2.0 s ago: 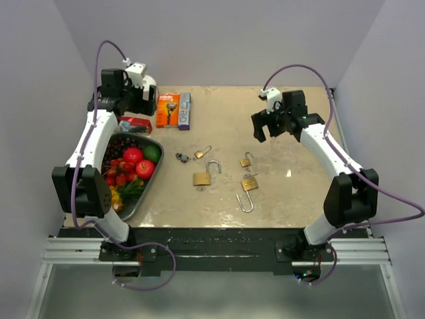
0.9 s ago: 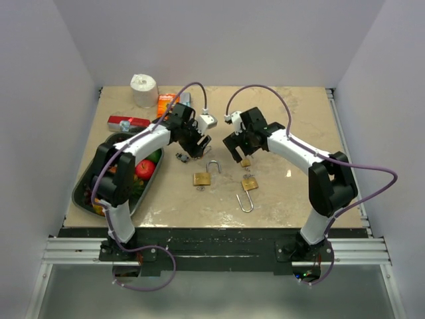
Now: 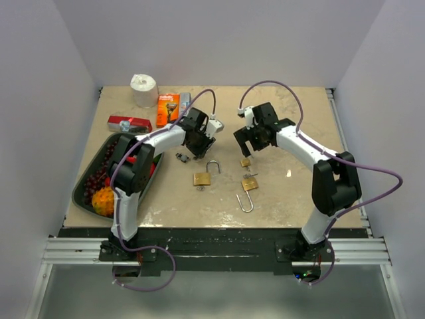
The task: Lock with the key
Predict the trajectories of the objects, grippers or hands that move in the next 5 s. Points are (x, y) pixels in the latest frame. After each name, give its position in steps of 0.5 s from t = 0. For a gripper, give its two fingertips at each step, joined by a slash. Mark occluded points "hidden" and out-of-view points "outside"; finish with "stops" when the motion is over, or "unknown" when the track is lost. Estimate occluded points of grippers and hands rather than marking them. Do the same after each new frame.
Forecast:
small long-shackle brass padlock: hidden (224, 124) (228, 102) (233, 72) (234, 67) stops
key with dark figurine keychain: (185, 158) (211, 143) (225, 122) (234, 99) (238, 95) (240, 94) (237, 92) stops
robot's left gripper: (198, 151)/(203, 156) (210, 140)/(215, 143) (230, 92)/(235, 93) (232, 72)/(236, 69) (233, 73)/(235, 69) (233, 72)/(235, 68) (233, 74)/(234, 70) (232, 72)/(234, 67) (232, 75)/(234, 70) stops
robot's right gripper: (245, 153)/(263, 142) (249, 127)/(269, 120) (246, 98)/(268, 89) (243, 88)/(264, 79) (232, 83)/(248, 73) (235, 78)/(248, 71) (232, 80)/(243, 74) (231, 77)/(241, 71) (229, 78)/(240, 71) (230, 75)/(237, 71) (231, 74)/(234, 72)

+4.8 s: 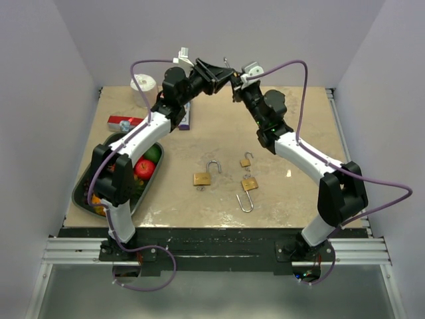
small long-shackle brass padlock: (231, 68) (238, 69) (231, 90) (223, 112) (219, 125) (221, 125) (222, 125) (223, 123) (223, 124) (219, 127) (216, 130)
key with dark figurine keychain: (236, 94) hidden hidden (239, 126) (235, 138) (236, 138) (237, 137) (237, 135) (237, 135) (232, 138) (229, 141)
robot's left gripper: (232, 75)/(233, 70) (219, 87)/(225, 75) (194, 81)/(201, 98) (215, 111)/(215, 129) (212, 119)/(211, 130) (216, 126)/(216, 132) (220, 128)/(219, 129) (222, 127)/(222, 128) (225, 128)/(225, 129) (221, 129)/(221, 130) (211, 133)/(211, 134)
robot's right gripper: (231, 73)/(235, 71) (238, 74)/(242, 73) (234, 91)/(235, 89) (225, 117)/(225, 113) (223, 128)/(223, 124) (224, 128)/(224, 124) (224, 130)/(225, 126) (224, 127)/(224, 124) (222, 128)/(222, 124) (223, 134)/(224, 120) (233, 132)/(235, 118)

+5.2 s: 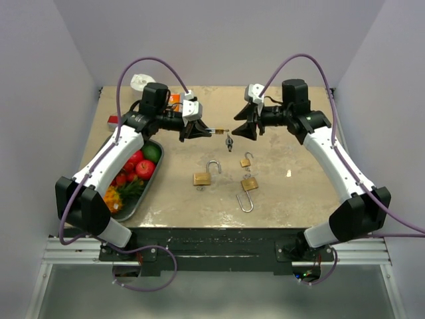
small long-shackle brass padlock: (215, 131) (216, 132) (211, 129) (206, 126) (204, 128) (204, 129) (204, 129) (204, 129) (209, 125) (218, 127) (219, 130)
key with dark figurine keychain: (229, 141) (230, 142) (241, 131) (250, 119) (250, 106) hidden hidden hidden (260, 108) stops
robot's left gripper: (211, 133)/(211, 133) (213, 133)/(213, 134) (212, 133)/(212, 133) (202, 128)/(202, 129) (200, 133)/(200, 133) (200, 131)/(200, 132) (200, 133)/(200, 134) (200, 134)/(200, 134) (206, 127)/(206, 128) (215, 132)/(215, 133) (217, 137)/(217, 137)
robot's right gripper: (232, 132)/(234, 119) (225, 136)/(226, 127) (227, 135)/(227, 130) (250, 115)/(251, 111) (250, 99)/(253, 97) (252, 94)/(256, 92) (254, 98)/(257, 97) (256, 109)/(265, 104) (255, 95)/(269, 82) (225, 133)/(228, 111) (222, 135)/(222, 123)

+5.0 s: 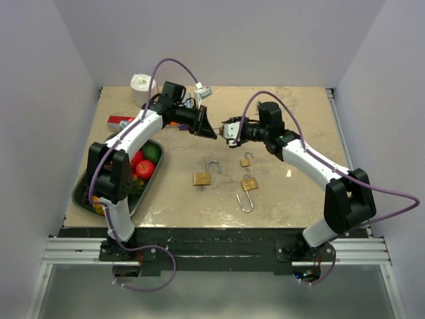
small long-shackle brass padlock: (219, 130) (220, 130) (236, 96) hidden hidden hidden hidden (248, 110) stops
robot's left gripper: (217, 137)/(217, 137) (217, 136)/(218, 136) (173, 105)/(187, 110) (154, 91)/(174, 96) (156, 95)/(176, 100) (157, 97)/(176, 101) (162, 89)/(180, 96) (189, 121)/(197, 138) (186, 126)/(197, 140) (177, 120)/(191, 132) (177, 119)/(191, 131)
robot's right gripper: (222, 135)/(222, 123) (222, 134)/(222, 126) (235, 102)/(240, 97) (242, 110)/(248, 110) (245, 110)/(251, 111) (242, 111)/(253, 112) (233, 96)/(252, 95) (242, 86)/(264, 76) (250, 155)/(269, 151) (240, 161)/(256, 157) (239, 166)/(252, 162)

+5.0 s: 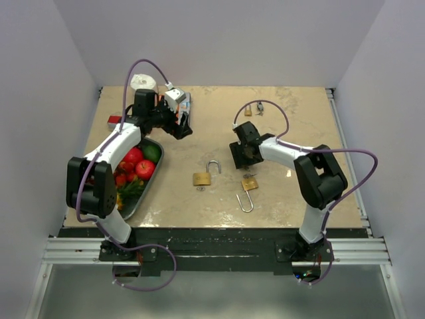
small brass padlock with key: (246, 160) (236, 160) (226, 159) (222, 166) (222, 166) (222, 166) (218, 150) (216, 136) stops
robot's left gripper: (177, 119)/(191, 131) (178, 120)/(192, 132) (183, 130)/(189, 151) (201, 144)/(201, 164) (214, 156)/(213, 169) (217, 161)/(217, 162) (210, 147)/(210, 147) (210, 131)/(210, 131) (210, 134)/(210, 134) stops
robot's right gripper: (239, 166)/(252, 162) (244, 162)/(248, 161) (227, 158)/(228, 152) (228, 170)/(226, 164) (227, 171)/(225, 165) (226, 171)/(224, 165) (230, 150)/(232, 129) (229, 142)/(232, 119) (219, 146)/(218, 128) (217, 143)/(216, 134) (215, 141)/(215, 139)

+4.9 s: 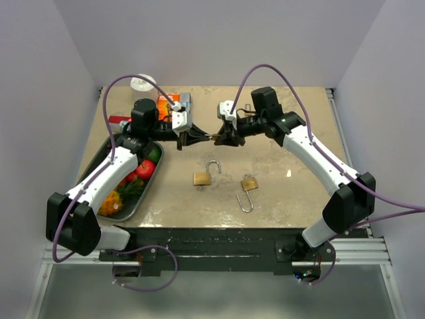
robot's left gripper: (209, 136)/(209, 137) (206, 138)/(206, 146) (205, 137)/(206, 143) (207, 138)/(207, 138) (211, 137)/(211, 138) (215, 136)/(215, 137) (216, 138)/(216, 138) (217, 140)/(217, 141) (210, 140)/(210, 141) (205, 140)/(205, 141) (205, 139)/(205, 140)
robot's right gripper: (215, 142)/(215, 139) (215, 141)/(215, 139) (216, 143)/(216, 140) (216, 143)/(216, 140) (218, 142)/(218, 140) (219, 141)/(219, 138) (219, 142)/(219, 139) (218, 145)/(217, 142) (217, 148)/(215, 134) (225, 142)/(225, 128) (220, 143)/(220, 134)

